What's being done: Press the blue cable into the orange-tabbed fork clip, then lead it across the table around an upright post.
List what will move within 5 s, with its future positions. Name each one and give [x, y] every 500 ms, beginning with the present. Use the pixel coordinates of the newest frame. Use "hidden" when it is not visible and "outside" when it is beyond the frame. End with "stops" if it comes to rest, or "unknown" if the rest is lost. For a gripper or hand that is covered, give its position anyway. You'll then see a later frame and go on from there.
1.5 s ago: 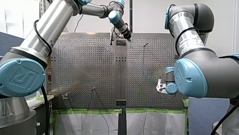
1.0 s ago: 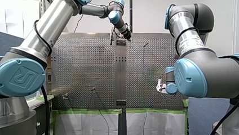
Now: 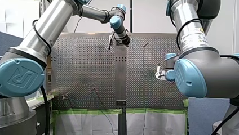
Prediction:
blue cable: [121, 112] [121, 108] [122, 104] [123, 101] [123, 99] [123, 98] [123, 97] [123, 96] [123, 95] [122, 95] [121, 94]
robot's left gripper: [128, 44] [128, 48] [128, 48] [128, 48] [128, 46] [130, 42] [135, 41] [138, 39] [141, 39] [142, 36] [141, 38]
robot's right gripper: [169, 77] [164, 65] [163, 54] [163, 45] [163, 41] [162, 38] [160, 37] [159, 34] [157, 32] [155, 30] [152, 29]

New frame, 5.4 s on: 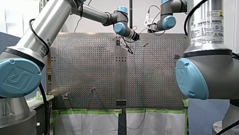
blue cable: [121, 93] [120, 91] [119, 86] [119, 85] [119, 85] [119, 86] [120, 87] [121, 88] [121, 88] [121, 87] [122, 86]
robot's left gripper: [138, 38] [133, 38] [128, 32] [130, 31] [132, 36] [133, 35] [134, 38] [136, 49] [135, 51] stops
robot's right gripper: [151, 29] [151, 29] [154, 30] [155, 31] [157, 29] [159, 32] [162, 37] [163, 43] [160, 56] [161, 64] [163, 72]

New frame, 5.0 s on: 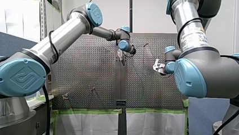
blue cable: [122, 86] [122, 84] [122, 81] [122, 79] [123, 77] [124, 76] [125, 75] [125, 75] [125, 75] [125, 77] [126, 77]
robot's left gripper: [134, 51] [133, 52] [130, 54] [130, 54] [130, 54] [130, 54] [130, 54] [131, 56] [130, 57] [130, 57] [130, 54]
robot's right gripper: [163, 72] [164, 78] [167, 86] [170, 91] [173, 99] [175, 108] [176, 112] stops

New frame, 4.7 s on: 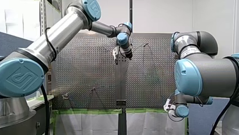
robot's left gripper: [130, 57] [132, 53] [135, 43] [142, 38] [141, 37] [141, 37] [139, 37] [138, 37] [138, 38] [137, 35] [134, 27]

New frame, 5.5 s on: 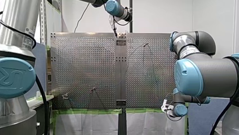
robot's left gripper: [130, 18] [125, 9] [124, 17] [124, 37] [122, 45] [120, 52] [116, 58] [112, 67] stops

